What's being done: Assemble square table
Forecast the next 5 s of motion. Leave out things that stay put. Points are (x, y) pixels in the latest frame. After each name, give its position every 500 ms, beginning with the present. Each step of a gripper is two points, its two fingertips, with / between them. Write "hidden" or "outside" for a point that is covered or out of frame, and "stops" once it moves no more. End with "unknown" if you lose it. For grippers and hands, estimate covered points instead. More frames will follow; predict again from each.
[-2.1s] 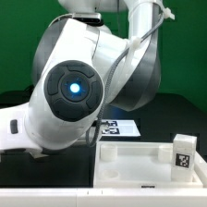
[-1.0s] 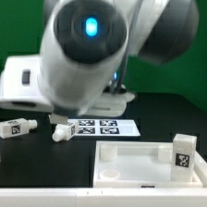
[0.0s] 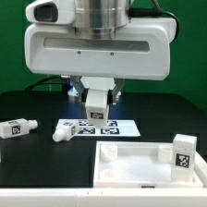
white table leg with tags: (97, 109) (97, 119) (102, 125) (106, 131) (110, 141) (115, 150) (113, 152) (112, 153) (112, 152) (113, 152) (115, 154)
gripper: (88, 101)/(106, 102) (88, 106)/(106, 107) (98, 110)/(118, 111) (99, 114)/(118, 115) (100, 127)/(119, 128) (109, 134)/(128, 136) (107, 138)/(126, 139) (97, 137)/(136, 140) (89, 136)/(132, 139) (93, 138)/(136, 141) (105, 139)/(125, 142)

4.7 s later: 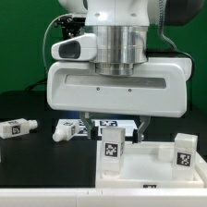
white table leg with tags: (113, 152) (117, 155) (122, 157) (121, 158) stops
white square tabletop: (147, 165) (151, 167) (154, 169) stops
white table leg with tags: (185, 158) (189, 160) (194, 161) stops
gripper: (96, 138)/(134, 141) (107, 139)/(124, 143) (114, 144)/(123, 150) (115, 144)/(115, 150) (113, 140)/(135, 152) (105, 142)/(142, 150) (111, 147)/(139, 150) (118, 148)/(129, 153) (124, 149)/(125, 155) (114, 147)/(139, 155) (104, 149)/(146, 153)

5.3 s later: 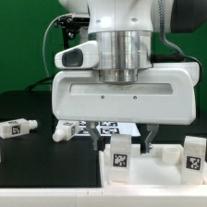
gripper: (103, 150)/(142, 152) (111, 150)/(127, 153) (120, 148)/(122, 154) (118, 146)/(131, 154) (105, 146)/(144, 154) (104, 150)/(145, 151) (114, 149)/(131, 153) (122, 150)/(126, 156) (119, 148)/(128, 159) (104, 150)/(139, 157) (101, 153)/(145, 155)

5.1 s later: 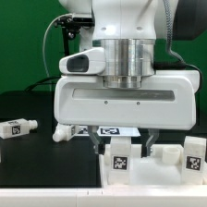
gripper: (104, 153)/(142, 155) (115, 152)/(132, 155) (118, 152)/(126, 159) (126, 153)/(123, 160) (128, 141)/(124, 152) (142, 116)/(142, 126) (142, 117)/(142, 127) (157, 105)/(161, 114) (153, 112)/(156, 121) (135, 137)/(136, 147) (142, 135)/(143, 148)

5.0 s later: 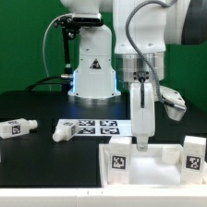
white table leg with tags: (120, 161) (120, 161) (119, 161) (119, 161) (113, 158) (127, 158) (151, 157) (166, 148) (162, 139) (157, 132) (146, 131)
white square tabletop: (154, 169) (154, 169) (154, 169) (153, 169) (137, 164) (129, 162) (122, 162) (129, 159) (119, 155) (114, 154) (109, 154)
white table leg with tags: (194, 161) (194, 161) (193, 161) (193, 161) (182, 154) (175, 145) (167, 136) (151, 128) (125, 124) (107, 123) (92, 127)
gripper: (142, 135)/(143, 148) (142, 142)/(146, 155) (141, 149)/(145, 162) (142, 154)/(143, 157) (130, 151)/(131, 152) (104, 149)/(105, 150) (85, 152)/(88, 152) (82, 154)/(84, 154) (76, 159)/(79, 159) (97, 161)/(98, 160) (104, 167)/(105, 166)

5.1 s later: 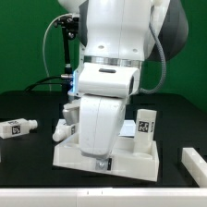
white table leg with tags: (144, 131) (162, 136) (160, 135) (164, 136) (168, 137) (172, 138) stops
white square tabletop: (108, 155) (137, 162) (135, 162) (141, 164) (148, 167) (153, 169) stops
white table leg with tags: (90, 127) (105, 135) (103, 135) (107, 136) (110, 137) (113, 138) stops
gripper: (103, 168)/(103, 167) (137, 178)/(137, 177) (134, 179)/(134, 178) (157, 182)/(157, 181) (157, 187)/(156, 185) (158, 185)/(150, 173) (144, 141)/(152, 137) (108, 124)/(134, 122) (67, 107)/(107, 107) (37, 106)/(74, 107) (24, 109)/(52, 109)

